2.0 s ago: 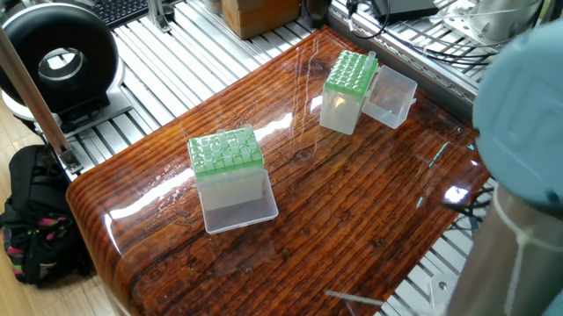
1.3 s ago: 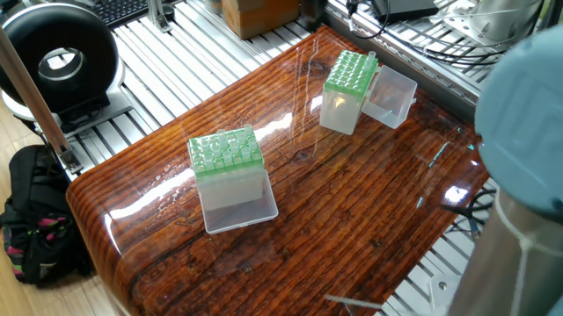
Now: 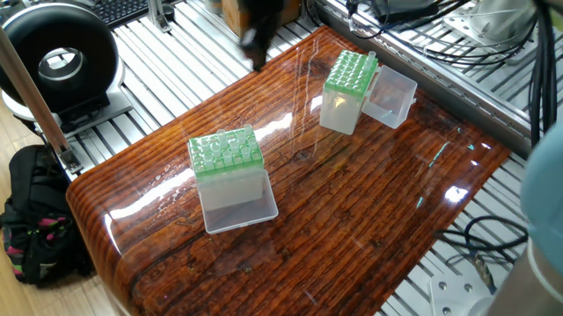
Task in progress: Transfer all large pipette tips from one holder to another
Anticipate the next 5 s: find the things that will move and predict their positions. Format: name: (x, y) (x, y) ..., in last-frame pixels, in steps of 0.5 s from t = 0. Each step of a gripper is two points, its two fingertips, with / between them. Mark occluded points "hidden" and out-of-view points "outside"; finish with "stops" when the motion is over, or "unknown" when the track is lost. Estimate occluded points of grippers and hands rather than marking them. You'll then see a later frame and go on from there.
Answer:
gripper: (250, 77)/(256, 68) (212, 98)/(219, 90) (203, 103)/(210, 94) (198, 108)/(205, 100) (187, 124)/(195, 114) (187, 132)/(195, 123) (194, 142)/(202, 132) (199, 146)/(207, 136) stops

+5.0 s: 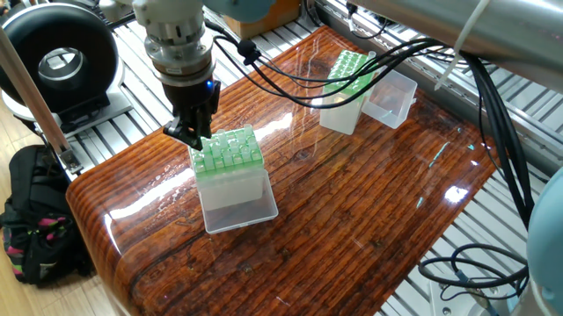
translucent large pipette tip: (211, 171) (211, 171) (211, 171) (211, 171) (211, 171) (210, 169) (210, 166) (209, 165) (202, 150) (196, 131) (196, 108)
gripper: (198, 150)/(207, 138) (200, 151)/(209, 138) (203, 152)/(211, 140) (202, 153)/(210, 142) (202, 152)/(208, 143) (202, 150)/(206, 144) (203, 148)/(205, 144) (202, 144)/(204, 142) (196, 131)/(198, 129) (188, 116)/(190, 113) (187, 98)/(190, 95)

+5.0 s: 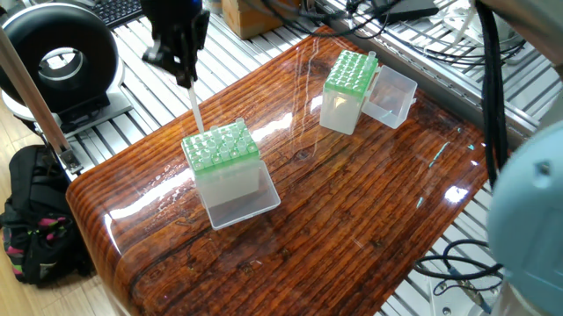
translucent large pipette tip: (196, 108) (192, 90) (192, 90) (195, 79) (195, 79) (274, 50) (299, 47) (307, 47) (307, 47) (307, 47) (319, 47)
gripper: (187, 87)/(189, 85) (183, 63)/(185, 61) (191, 48)/(193, 45) (190, 47)/(192, 45) (208, 32)/(210, 30) (269, 21)/(270, 19) (298, 23)/(299, 20) (307, 23)/(309, 21) (337, 18)/(339, 16) (357, 15)/(358, 13) (366, 15)/(366, 13)

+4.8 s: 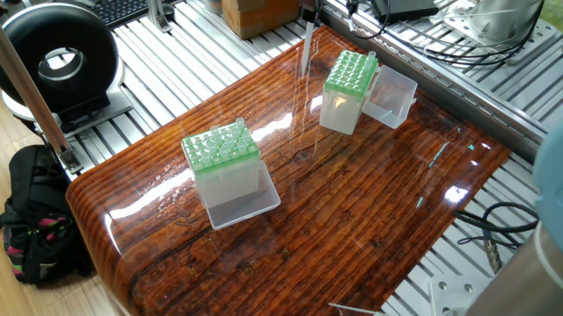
translucent large pipette tip: (307, 47) (338, 47) (369, 47) (370, 48) (370, 48) (370, 48) (370, 48) (369, 51) (369, 54) (363, 74) (360, 87)
gripper: (305, 23)/(307, 21) (331, 19)/(332, 17) (355, 15)/(357, 13) (365, 14)/(366, 12) (368, 19)/(369, 17) (372, 24)/(373, 22) (373, 26)/(374, 24) (373, 28)/(374, 26) (371, 30)/(372, 27) (370, 34)/(371, 28) (370, 36)/(372, 28)

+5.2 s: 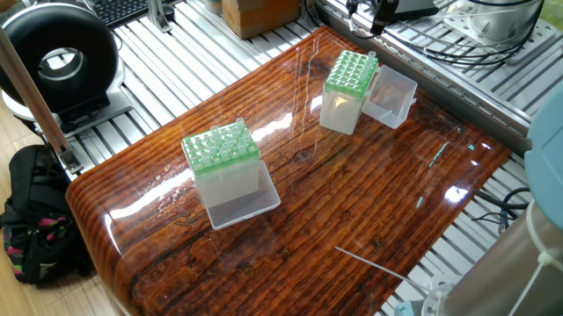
gripper: (365, 35)/(368, 25) (334, 41)/(338, 32) (307, 57)/(313, 50) (311, 66)/(316, 58) (285, 78)/(291, 70) (255, 87)/(263, 79) (249, 89)/(257, 80) (216, 93)/(226, 84) (195, 107)/(208, 98) (194, 121)/(206, 113) (197, 126)/(209, 116)

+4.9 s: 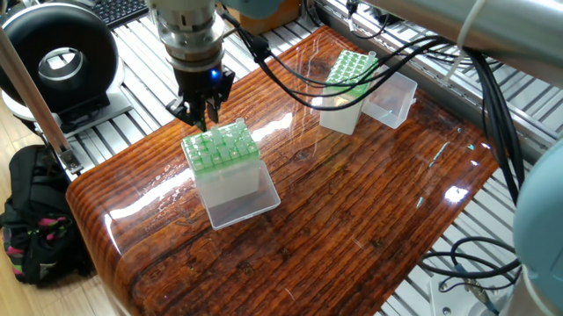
translucent large pipette tip: (220, 154) (220, 154) (220, 154) (220, 154) (220, 154) (220, 154) (218, 148) (216, 140) (216, 136) (212, 130) (210, 127)
gripper: (201, 130)/(213, 121) (206, 136)/(218, 127) (208, 137)/(220, 128) (209, 136)/(219, 128) (209, 135)/(218, 129) (208, 134)/(215, 129) (206, 131)/(213, 126) (205, 123)/(212, 117) (203, 112)/(210, 107) (199, 110)/(206, 105) (197, 106)/(203, 101)

